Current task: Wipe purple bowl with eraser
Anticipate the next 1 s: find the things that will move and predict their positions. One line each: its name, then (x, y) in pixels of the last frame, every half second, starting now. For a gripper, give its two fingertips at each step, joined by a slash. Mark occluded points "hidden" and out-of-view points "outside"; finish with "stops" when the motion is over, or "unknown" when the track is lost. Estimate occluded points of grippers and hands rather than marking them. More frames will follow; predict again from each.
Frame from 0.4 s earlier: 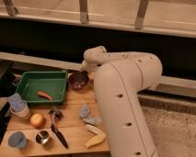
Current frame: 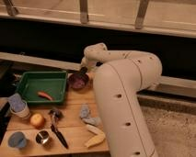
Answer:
dark eraser: (83, 71) (79, 72) (82, 75)
robot's right gripper: (87, 68)/(88, 69) (82, 68)/(83, 69) (85, 72)/(86, 72)

